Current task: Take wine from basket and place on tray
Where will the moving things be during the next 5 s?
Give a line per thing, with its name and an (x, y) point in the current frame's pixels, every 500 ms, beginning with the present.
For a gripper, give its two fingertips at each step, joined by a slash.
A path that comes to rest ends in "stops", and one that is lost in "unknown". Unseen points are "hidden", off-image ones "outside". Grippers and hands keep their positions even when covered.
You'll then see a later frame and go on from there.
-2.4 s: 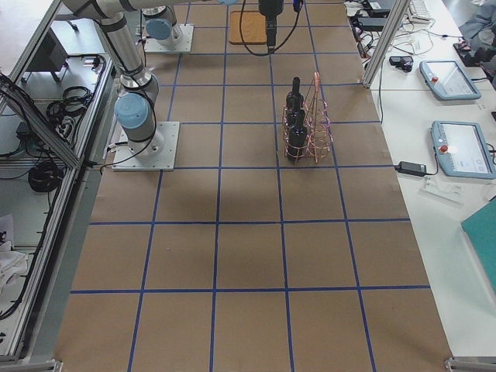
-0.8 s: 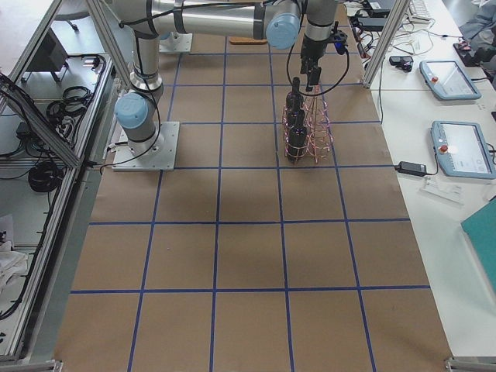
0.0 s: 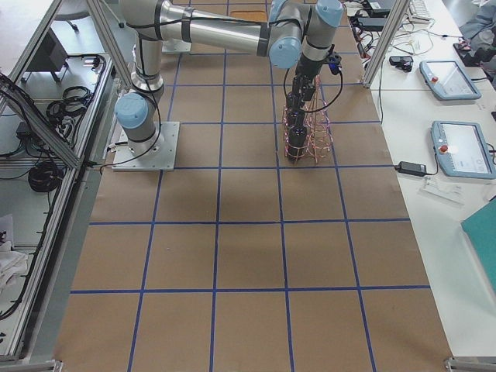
dark wine bottle: (295, 122) (295, 122) (293, 116) (287, 97) (279, 79) (264, 63) (256, 51) (255, 47) (255, 43) stops
right gripper: (303, 102)/(295, 92) (302, 103)/(296, 95) (299, 95)/(294, 90) (292, 71)/(288, 66) (283, 51)/(279, 47) (267, 37)/(264, 34) (258, 28)/(256, 24) (259, 25)/(257, 21) (260, 23)/(259, 18) (266, 27)/(266, 22) (280, 45)/(280, 40)

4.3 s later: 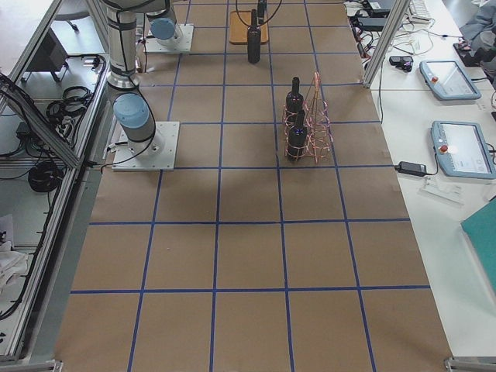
dark wine bottle: (254, 40) (254, 40) (254, 40) (254, 40) (254, 40) (254, 40) (255, 40) (255, 39) (256, 39) (257, 25) (258, 8)
right gripper: (260, 21)/(260, 16) (278, 40)/(278, 36) (280, 52)/(280, 47) (281, 59)/(281, 55) (282, 58)/(282, 53) (284, 56)/(284, 52) (284, 55)/(284, 51) stops

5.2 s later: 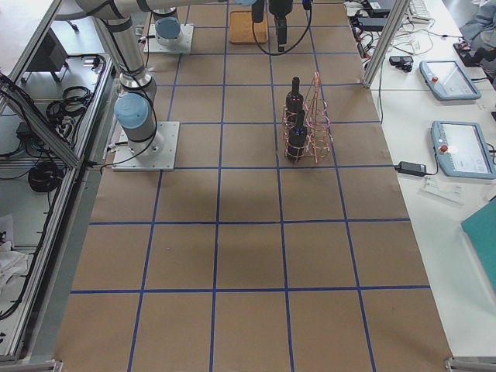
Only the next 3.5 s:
dark wine bottle: (258, 2) (255, 4) (253, 6) (251, 8) stops

